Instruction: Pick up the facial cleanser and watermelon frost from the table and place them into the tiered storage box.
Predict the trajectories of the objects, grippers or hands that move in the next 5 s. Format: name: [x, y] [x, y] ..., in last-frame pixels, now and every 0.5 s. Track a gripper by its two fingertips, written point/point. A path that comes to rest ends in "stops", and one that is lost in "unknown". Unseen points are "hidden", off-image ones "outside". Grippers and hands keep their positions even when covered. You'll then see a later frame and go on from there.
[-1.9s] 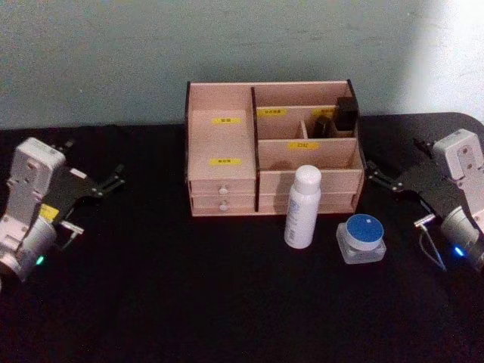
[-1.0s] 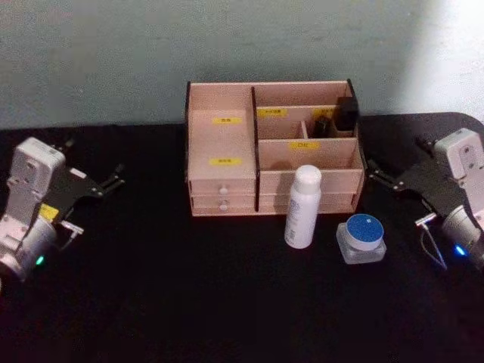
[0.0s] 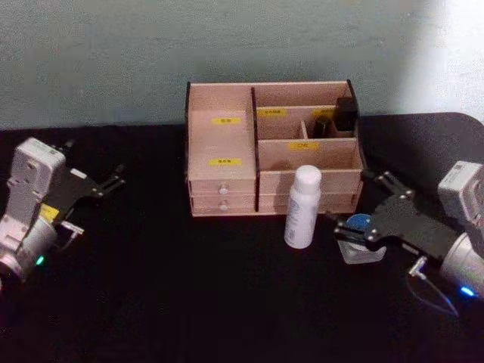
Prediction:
white spray bottle: [302, 207] [302, 207] [302, 207] [302, 207] [302, 207] [302, 201] [301, 187] [300, 172] [306, 121] [305, 92] [299, 90]
robot's right gripper: [330, 212]/[364, 173] [306, 224]/[335, 189] [296, 220]/[325, 188] [291, 215]/[319, 185] [292, 214]/[318, 186] [296, 209]/[313, 191] [295, 209]/[312, 191] [293, 184]/[309, 165] [299, 119]/[317, 104] [299, 89]/[319, 76] [292, 89]/[311, 76]

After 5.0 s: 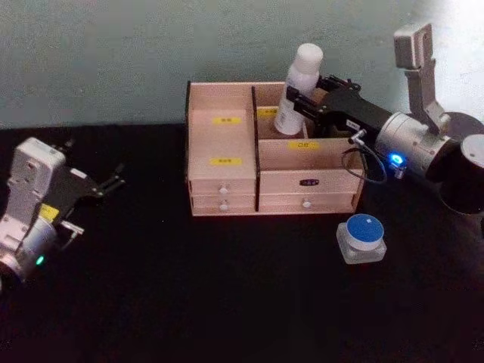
white spray bottle: [299, 90] [292, 95] [288, 111] [288, 115] [286, 119] stops
robot's right gripper: [292, 89]/[311, 76] [285, 94]/[304, 82] [281, 110]/[300, 98] [282, 112]/[300, 100] [278, 115]/[305, 98] [276, 113]/[308, 91] [295, 103]/[329, 78] [334, 145]/[367, 117] [360, 205]/[392, 178] [361, 238]/[392, 209] [357, 246]/[387, 217]

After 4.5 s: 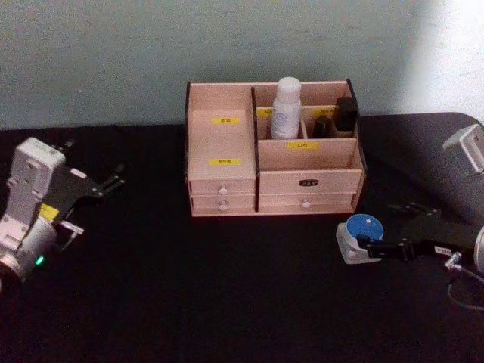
clear jar with blue lid: [361, 240] [361, 240] [361, 240] [361, 240] [361, 240] [361, 240] [358, 240] [354, 235] [337, 223] [299, 198] [262, 172]
robot's right gripper: [361, 238]/[392, 209] [357, 246]/[387, 217] [352, 247]/[381, 219] [349, 244]/[378, 217] [349, 244]/[378, 216] [350, 243]/[377, 217] [353, 240]/[373, 220] [353, 239]/[373, 219] [339, 222]/[358, 199] [295, 194]/[311, 169] [260, 174]/[276, 148]

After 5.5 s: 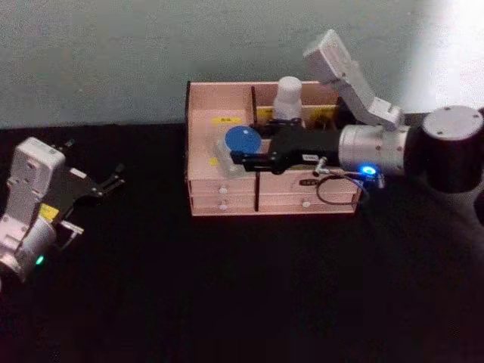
clear jar with blue lid: [237, 152] [226, 143] [224, 142] [223, 141] stops
robot's right gripper: [236, 154]/[252, 130] [222, 142]/[239, 120] [216, 136]/[233, 116] [215, 136]/[232, 116] [212, 139]/[235, 114] [211, 139]/[236, 110] [222, 124]/[249, 92] [281, 154]/[309, 121] [366, 129]/[406, 103] [407, 134]/[456, 119] [397, 157]/[444, 144]

